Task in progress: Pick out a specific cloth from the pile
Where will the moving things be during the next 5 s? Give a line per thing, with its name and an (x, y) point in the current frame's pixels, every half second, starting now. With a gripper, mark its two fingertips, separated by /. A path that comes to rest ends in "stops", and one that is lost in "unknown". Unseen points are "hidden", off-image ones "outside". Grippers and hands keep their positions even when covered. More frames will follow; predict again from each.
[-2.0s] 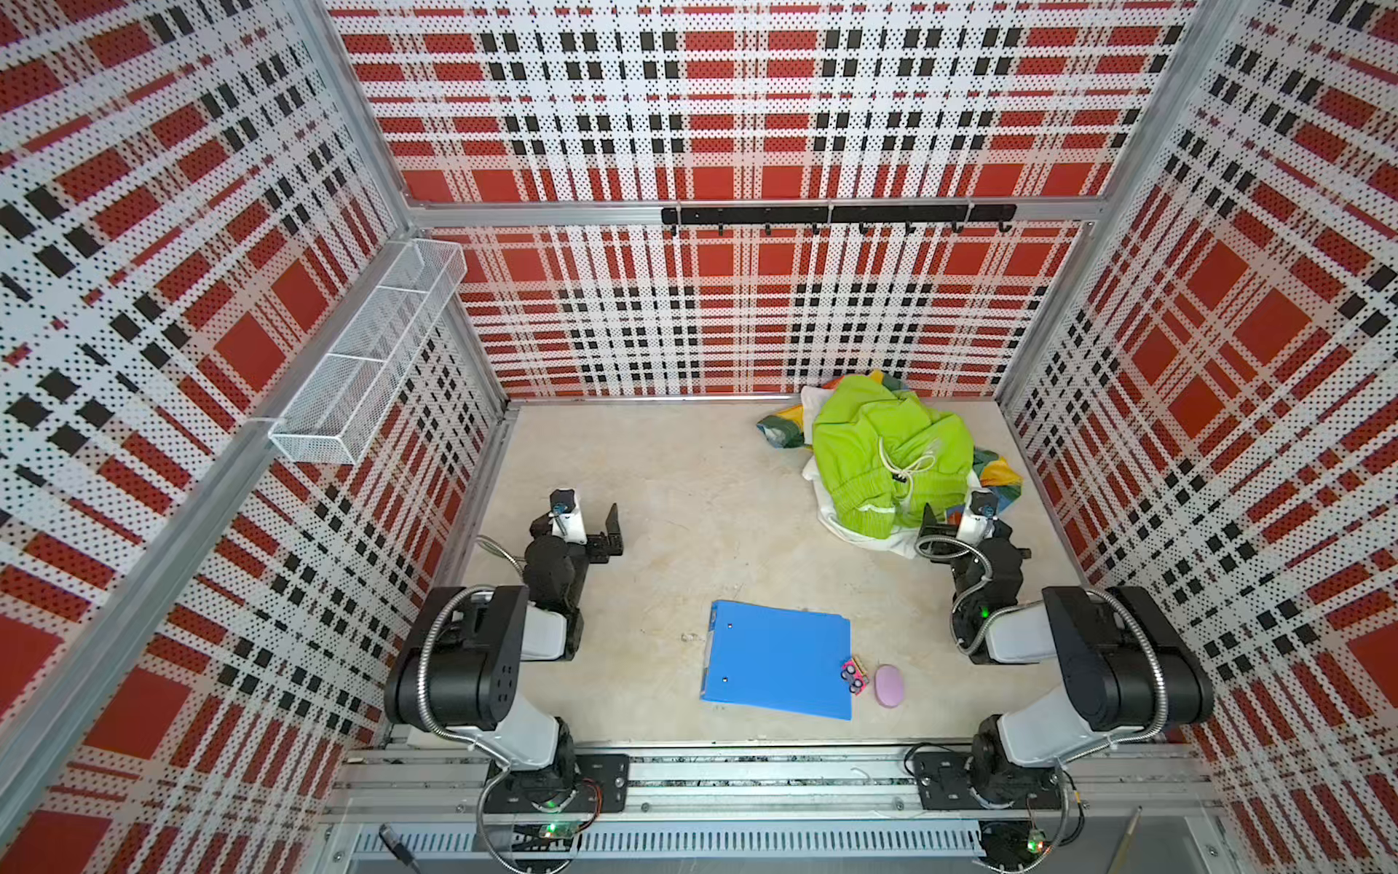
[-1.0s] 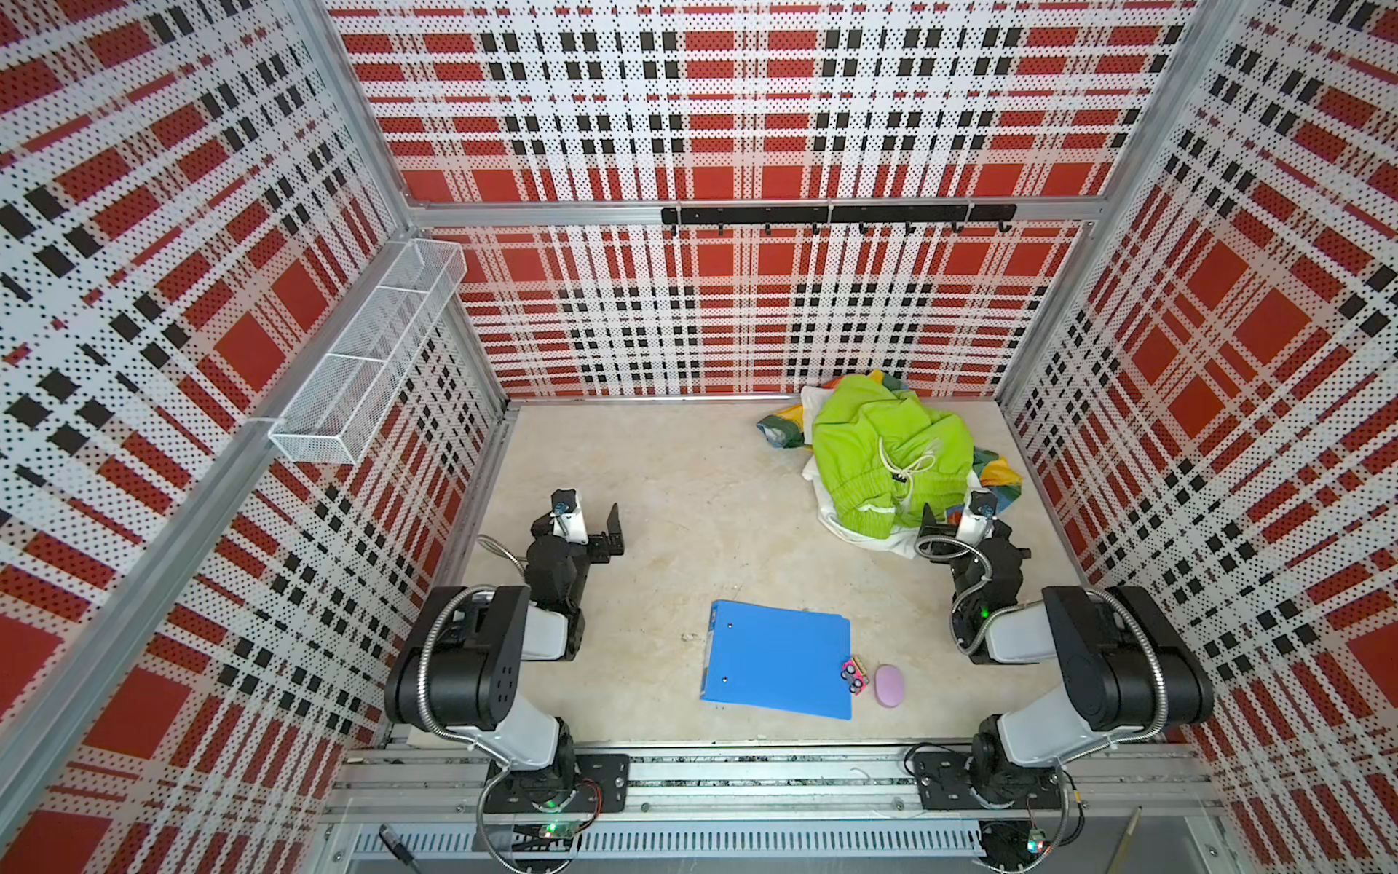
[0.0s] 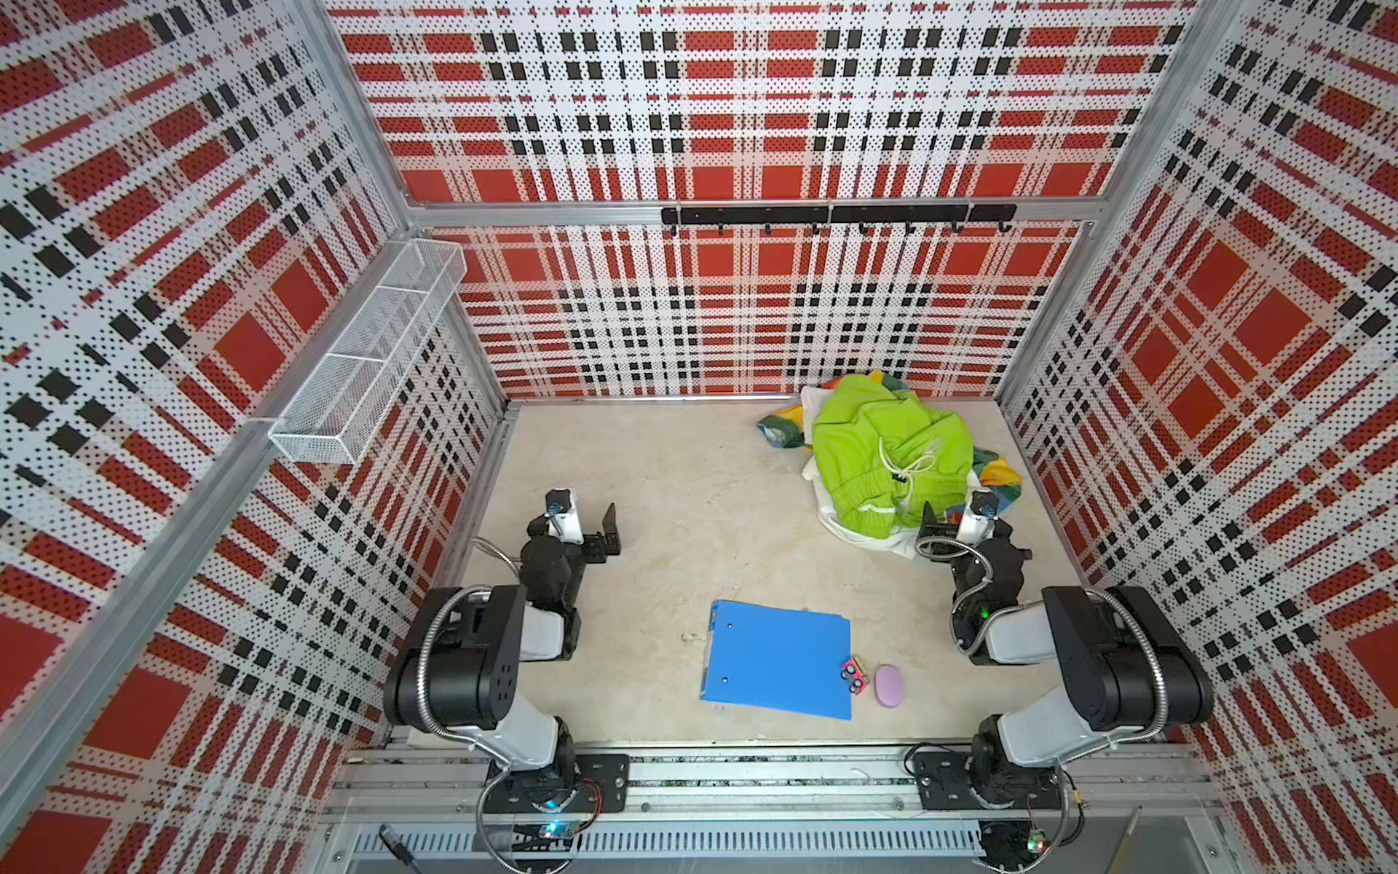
lime green drawstring shorts: (887, 457) (887, 457) (887, 457) (887, 457) (887, 457) (887, 457) (882, 454) (874, 459) (861, 463) (841, 470) (845, 468)
robot's left gripper: (561, 506)/(612, 506) (557, 508)/(609, 508) (559, 485)/(612, 484) (606, 459)/(655, 458) (673, 440)/(715, 450) (683, 463)/(722, 478) (675, 461)/(714, 475) stops
robot's right gripper: (927, 505)/(982, 509) (933, 511)/(988, 516) (949, 497)/(1008, 506) (944, 467)/(998, 480) (932, 453)/(981, 472) (914, 469)/(959, 490) (919, 448)/(934, 457) (883, 419)/(899, 429) (851, 437)/(869, 443) (820, 448)/(844, 454) (912, 427)/(952, 447)

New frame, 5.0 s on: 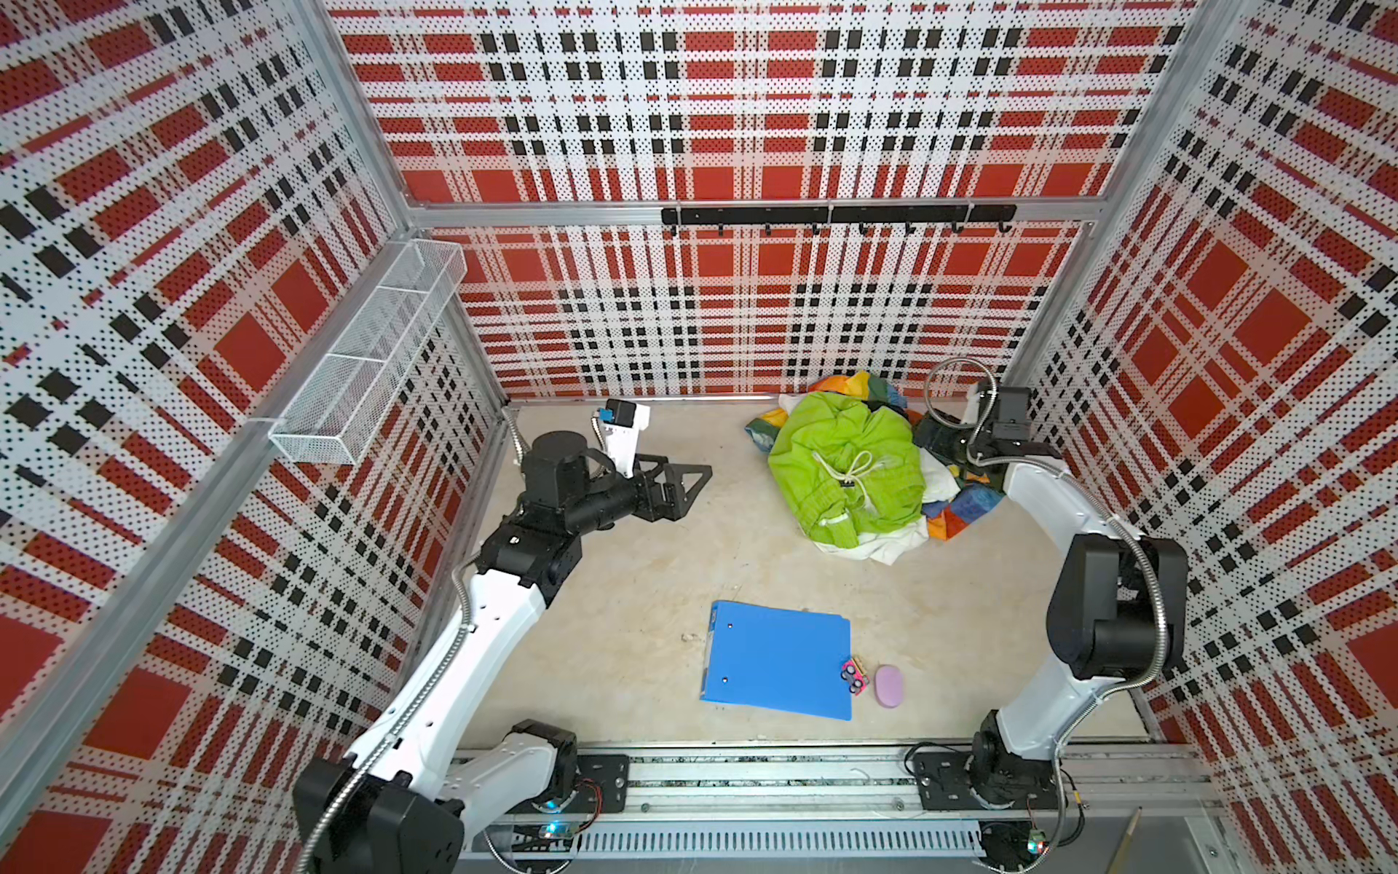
lime green drawstring shorts: (845, 468) (845, 468) (825, 469) stops
robot's left gripper: (670, 460)/(710, 472) (670, 460)/(710, 471) (669, 460)/(709, 471) (668, 459)/(709, 470) (676, 462)/(715, 475) (705, 475)/(747, 500) (705, 484)/(745, 510) (695, 480)/(735, 504) stops
robot's right gripper: (912, 427)/(952, 447) (925, 474)/(929, 476) (867, 448)/(870, 449) (836, 468)/(845, 470) (867, 447)/(900, 458) (947, 452)/(986, 478) (926, 476)/(960, 502) (940, 481)/(949, 489) (963, 456)/(963, 456) (969, 438)/(970, 439) (974, 423)/(975, 423)

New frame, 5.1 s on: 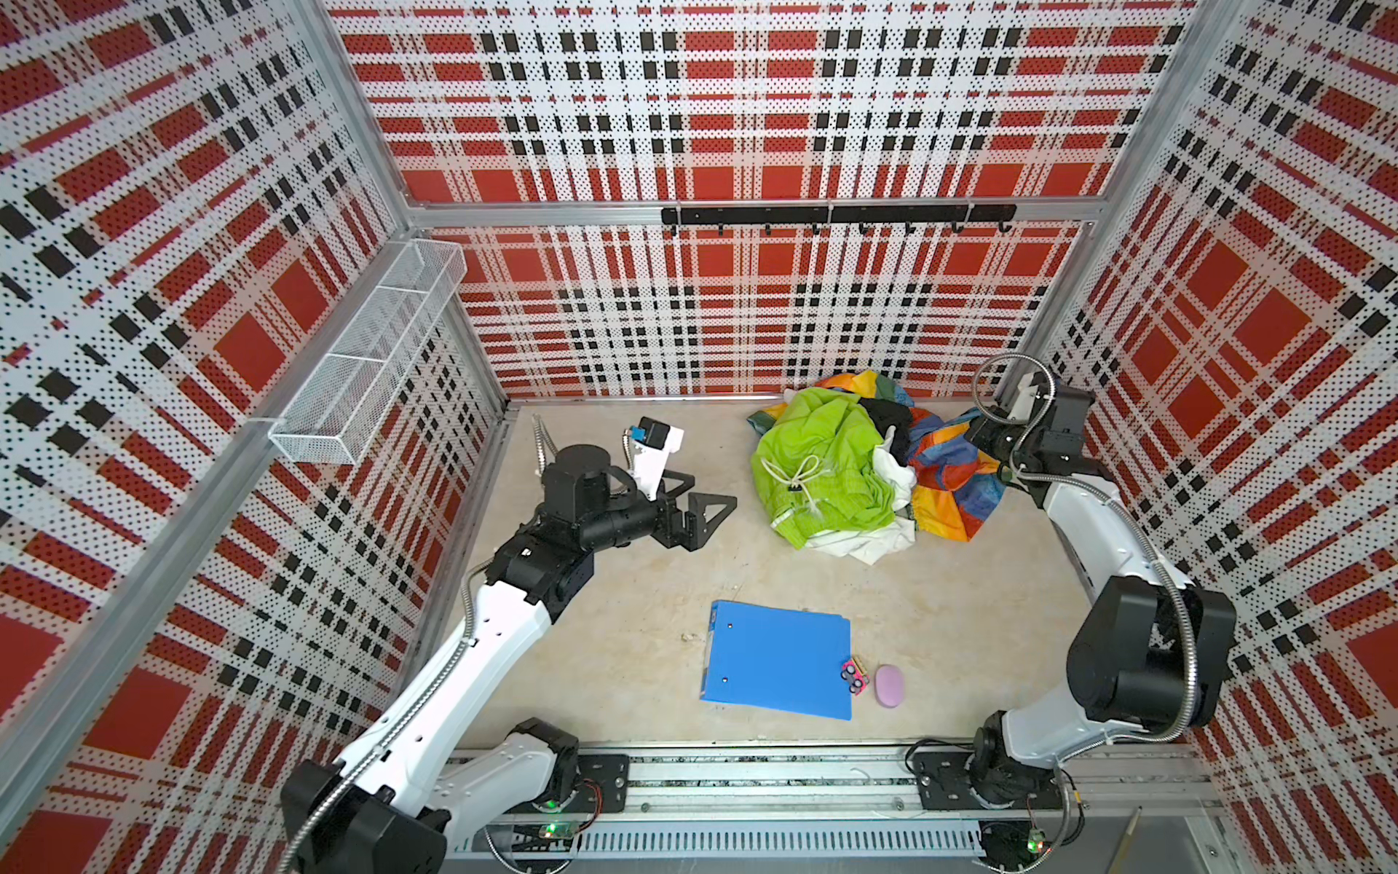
rainbow patchwork cloth: (920, 452) (927, 452) (942, 453) (968, 449) (998, 439) (1018, 420) (1044, 385) (1067, 367) (1067, 364) (1059, 360) (1048, 356)
white cloth: (867, 511) (866, 516) (865, 523) (863, 531) (860, 538) stops
black cloth: (882, 430) (887, 432) (894, 436) (905, 445) (916, 457) (923, 462) (929, 470) (936, 486) stops
robot's left gripper: (695, 479)/(733, 502) (695, 479)/(733, 502) (694, 480)/(732, 503) (692, 478)/(731, 501) (691, 478)/(730, 500) (691, 477)/(730, 500) (691, 477)/(730, 499) (711, 482)/(746, 511) (863, 477)/(897, 525) (945, 464)/(977, 507) (992, 455)/(1023, 495)
robot's right gripper: (974, 421)/(974, 421) (981, 405)/(981, 405) (999, 380)/(1000, 380) (1033, 347)/(1033, 347) (1074, 289)/(1074, 290) (1089, 239)/(1089, 239) (1126, 191)/(1127, 191) (1259, 87)/(1260, 87) (1265, 71)/(1265, 71) (1226, 87)/(1226, 87) (1169, 113)/(1169, 113)

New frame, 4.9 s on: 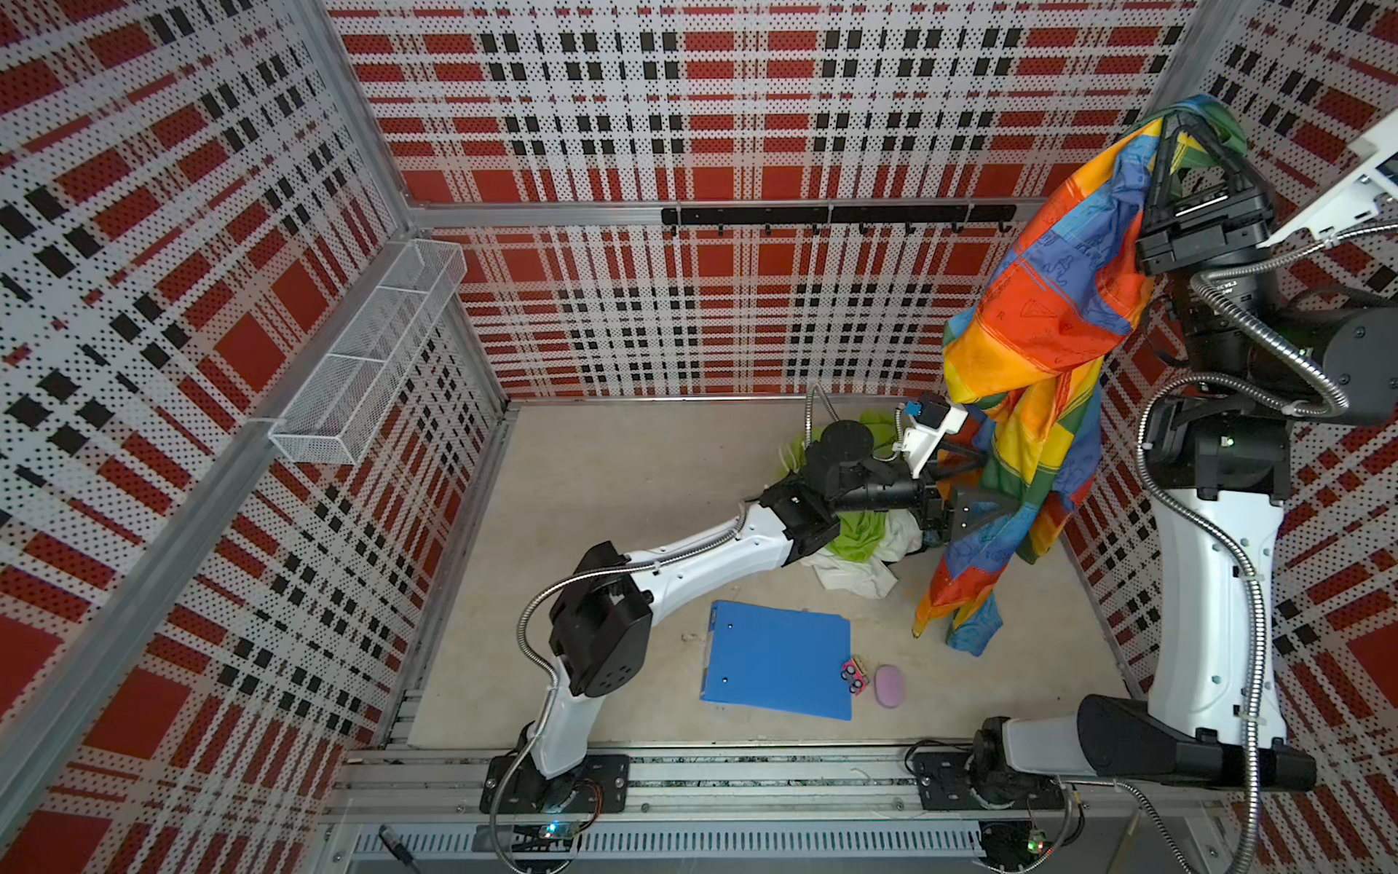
rainbow patchwork cloth: (1048, 356) (1044, 356) (1005, 348) (872, 345) (729, 328) (676, 453) (668, 523) (663, 554) (662, 558) (659, 545) (656, 528)
robot's left gripper: (988, 461)/(1016, 503) (1020, 461)/(1026, 467) (968, 399)/(968, 399) (847, 282)/(847, 283) (667, 256)/(667, 256) (655, 420)/(655, 420) (640, 498)/(641, 498) (627, 531)/(656, 522) (646, 619)/(685, 606) (653, 588)/(682, 571) (642, 550)/(668, 533)
robot's right gripper: (1176, 111)/(1176, 111) (1147, 125)/(1147, 125) (1140, 157)/(1140, 156) (1025, 191)/(1025, 190) (831, 262)/(831, 261) (750, 360)/(750, 360) (707, 422)/(708, 422) (693, 453)/(693, 453) (685, 489)/(685, 489) (680, 522)/(680, 522) (668, 533)/(668, 533)

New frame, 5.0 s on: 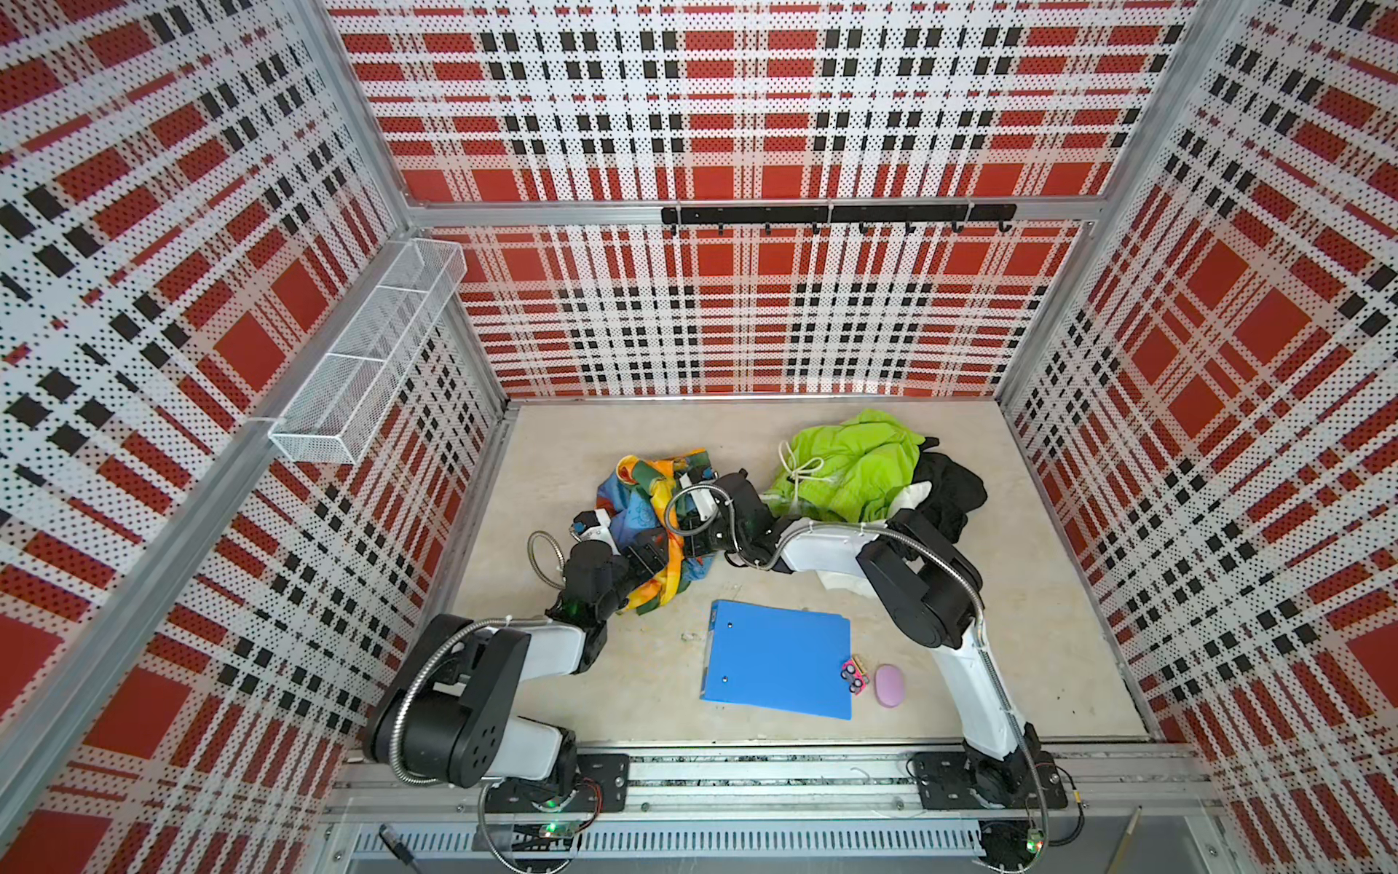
rainbow patchwork cloth: (655, 527) (660, 523) (669, 520) (676, 522) (670, 522) (656, 519) (652, 513) (649, 498) (648, 489) stops
robot's left gripper: (640, 549)/(666, 531) (612, 527)/(648, 506) (614, 497)/(655, 477) (650, 490)/(695, 478) (631, 507)/(675, 493) (626, 506)/(670, 493) (665, 517)/(708, 508) (652, 498)/(695, 486) (645, 490)/(687, 477) (628, 479)/(675, 467) (588, 502)/(640, 491)
robot's right gripper: (667, 534)/(668, 534) (678, 528)/(698, 524) (717, 509)/(755, 499) (734, 510)/(760, 506) (709, 536)/(722, 534) (672, 537)/(689, 534) (706, 536)/(725, 537) (723, 510)/(748, 509) (740, 505)/(769, 500) (778, 492)/(816, 484) (845, 501)/(896, 498)

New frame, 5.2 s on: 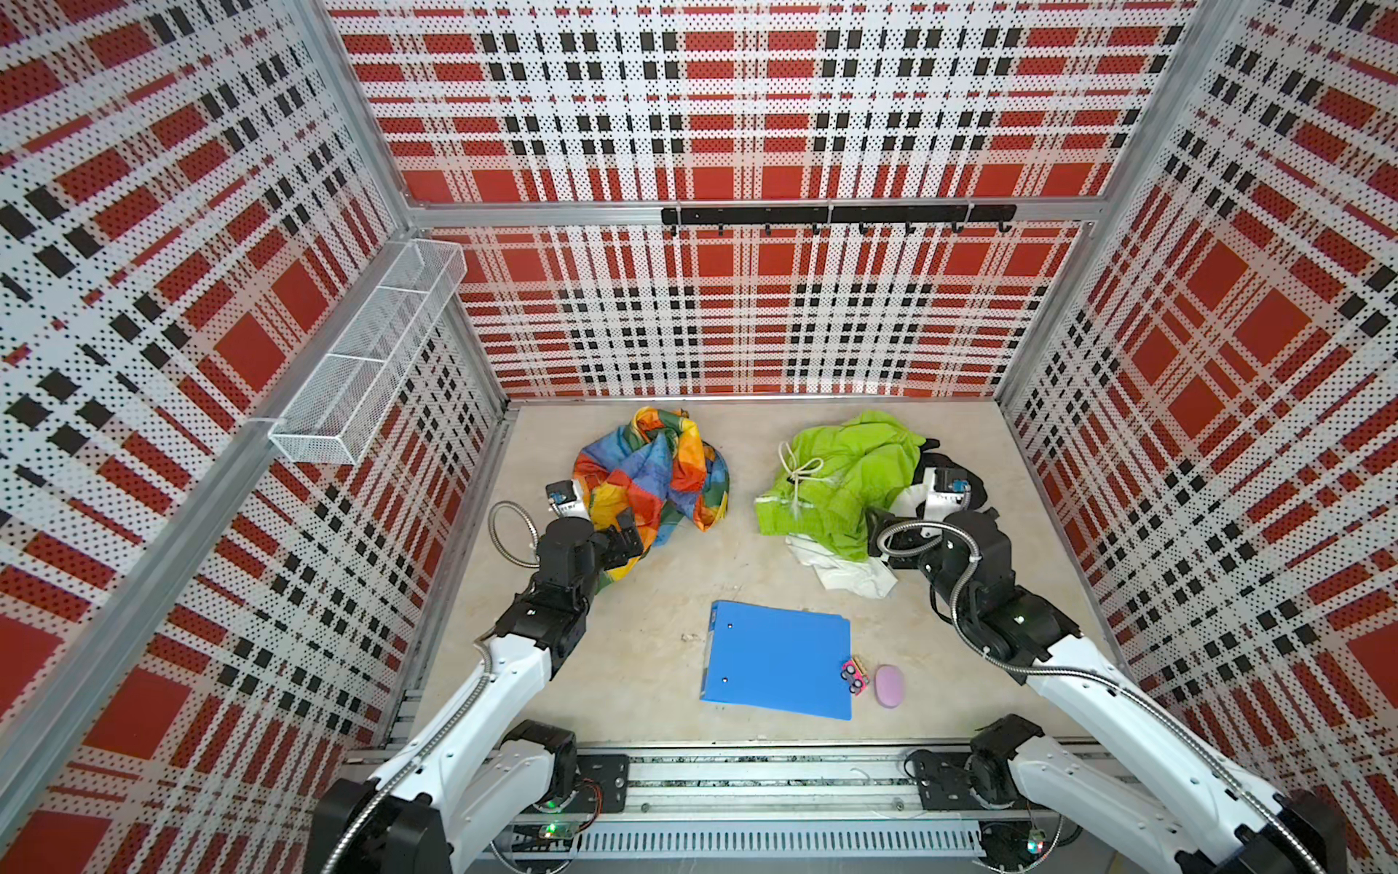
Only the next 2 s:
robot's left gripper: (576, 525)/(629, 511) (552, 525)/(606, 514) (544, 516)/(596, 507) (557, 510)/(608, 507) (558, 509)/(610, 507)
robot's right gripper: (869, 509)/(924, 510) (939, 505)/(995, 522) (945, 519)/(1001, 534) (940, 512)/(995, 523) (925, 510)/(979, 514)

